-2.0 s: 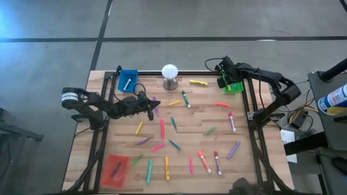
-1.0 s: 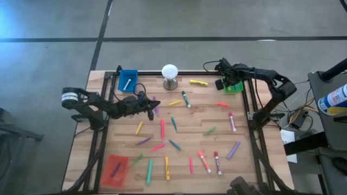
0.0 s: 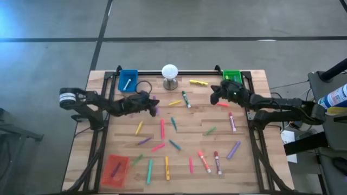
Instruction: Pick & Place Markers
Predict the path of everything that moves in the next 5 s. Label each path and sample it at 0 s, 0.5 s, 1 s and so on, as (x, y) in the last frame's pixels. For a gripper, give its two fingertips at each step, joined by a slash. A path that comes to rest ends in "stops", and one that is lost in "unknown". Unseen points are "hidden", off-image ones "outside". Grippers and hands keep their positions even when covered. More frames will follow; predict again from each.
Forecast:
pink highlighter: (131, 108) (131, 108) (131, 108) (131, 108) (146, 106) (162, 103) (175, 102) (182, 103) (189, 99) (210, 86) (230, 77)
robot's left gripper: (159, 101)/(159, 101) (151, 99)/(153, 101) (136, 106)/(138, 106) (129, 107)/(132, 107) (131, 109)/(132, 109) (160, 99)/(160, 99) (177, 104)/(177, 105) (182, 104)/(182, 105) (182, 103)/(182, 105) (176, 104)/(177, 107) (176, 105)/(176, 108)
robot's right gripper: (211, 86)/(211, 86) (212, 94)/(212, 94) (212, 97)/(212, 97) (212, 96)/(212, 96) (212, 96)/(212, 96) (205, 98)/(205, 98) (192, 103)/(193, 99) (184, 100)/(184, 96) (183, 97)/(183, 96) (216, 76)/(217, 76) (228, 71)/(230, 71)

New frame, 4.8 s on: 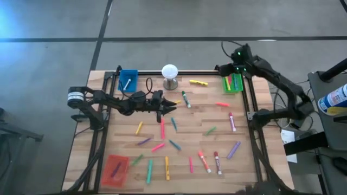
pink highlighter: (228, 75) (234, 80) (233, 81) stops
robot's left gripper: (176, 104)/(176, 107) (175, 106)/(175, 109) (174, 106)/(175, 109) (174, 107)/(174, 110) (168, 113)/(168, 113) (152, 131)/(153, 133) (143, 138)/(145, 140) (144, 139)/(146, 141) (144, 139)/(146, 141) (141, 143)/(142, 144) (121, 171)/(121, 171)
robot's right gripper: (227, 68)/(229, 68) (229, 75)/(231, 75) (229, 77)/(232, 76) (227, 78)/(228, 77) (215, 93)/(215, 93) (213, 100)/(213, 100) stops

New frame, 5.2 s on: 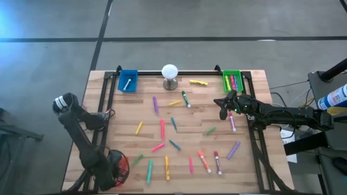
robot's left gripper: (116, 175)/(117, 175) (115, 173)/(118, 174) (127, 154)/(129, 155) (144, 128)/(144, 128) (141, 124)/(143, 125) (139, 125)/(142, 126) (136, 126)/(138, 127) (137, 126)/(138, 127) (136, 135)/(137, 135) (113, 159)/(114, 160) (115, 166)/(116, 166)

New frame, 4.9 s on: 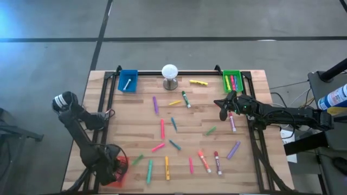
magenta-capped whiteboard marker: (232, 122) (232, 122) (232, 122) (232, 122) (232, 122) (232, 122) (232, 122) (223, 118) (207, 113) (194, 111) (192, 109)
robot's left gripper: (115, 166)/(116, 166) (112, 169)/(114, 170) (138, 145)/(140, 146) (167, 122)/(167, 122) (166, 104)/(166, 104) (170, 107)/(170, 107) (170, 109)/(170, 109) (171, 112)/(171, 112) (179, 110)/(179, 112) (189, 110)/(190, 113) (191, 111)/(191, 114)
robot's right gripper: (214, 101)/(214, 101) (214, 101)/(214, 101) (214, 101)/(214, 101) (214, 101)/(214, 101) (213, 103)/(213, 103) (228, 114)/(231, 113) (228, 117)/(232, 116) (225, 116)/(226, 115) (199, 105)/(200, 104) (191, 105)/(191, 104) (189, 104)/(189, 103)

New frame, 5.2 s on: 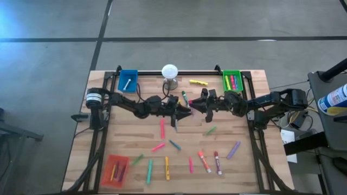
magenta-capped whiteboard marker: (192, 109) (190, 109) (176, 106) (148, 92) (130, 80) stops
robot's left gripper: (191, 111)/(191, 114) (194, 109)/(193, 112) (182, 107)/(182, 109) (142, 90)/(143, 90) (131, 81)/(133, 82) (130, 83)/(132, 84) (131, 81)/(134, 82) (160, 85)/(161, 85) (162, 96)/(162, 96) (164, 100)/(164, 100) (164, 100)/(164, 100)
robot's right gripper: (189, 104)/(189, 102) (187, 104)/(187, 102) (188, 106)/(187, 102) (188, 107)/(188, 103) (188, 107)/(188, 104) (188, 108)/(188, 105) (188, 109)/(188, 106) (188, 109)/(188, 107) (195, 103)/(196, 102) (186, 104)/(190, 101) (192, 91)/(196, 88)

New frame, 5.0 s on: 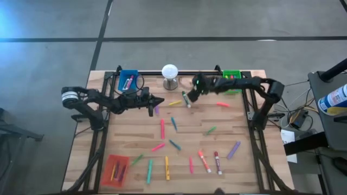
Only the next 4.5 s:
yellow highlighter: (198, 82) (198, 82) (199, 82) (210, 75) (218, 77) (226, 80) (234, 82) (232, 82) hidden (231, 82)
robot's left gripper: (164, 100)/(164, 100) (164, 100)/(164, 100) (164, 100)/(164, 100) (164, 100)/(164, 100) (164, 100)/(164, 100) (165, 100)/(165, 100) (164, 100)/(164, 100) (164, 101)/(164, 101) (164, 101)/(164, 101) (166, 109)/(166, 109)
robot's right gripper: (192, 91)/(196, 88) (195, 83)/(198, 78) (197, 85)/(199, 82) (210, 77)/(211, 76) (228, 76)/(230, 76) (232, 81)/(234, 80) (233, 82)/(237, 81) (230, 83)/(234, 81) (210, 83)/(210, 83) (207, 93)/(207, 93)

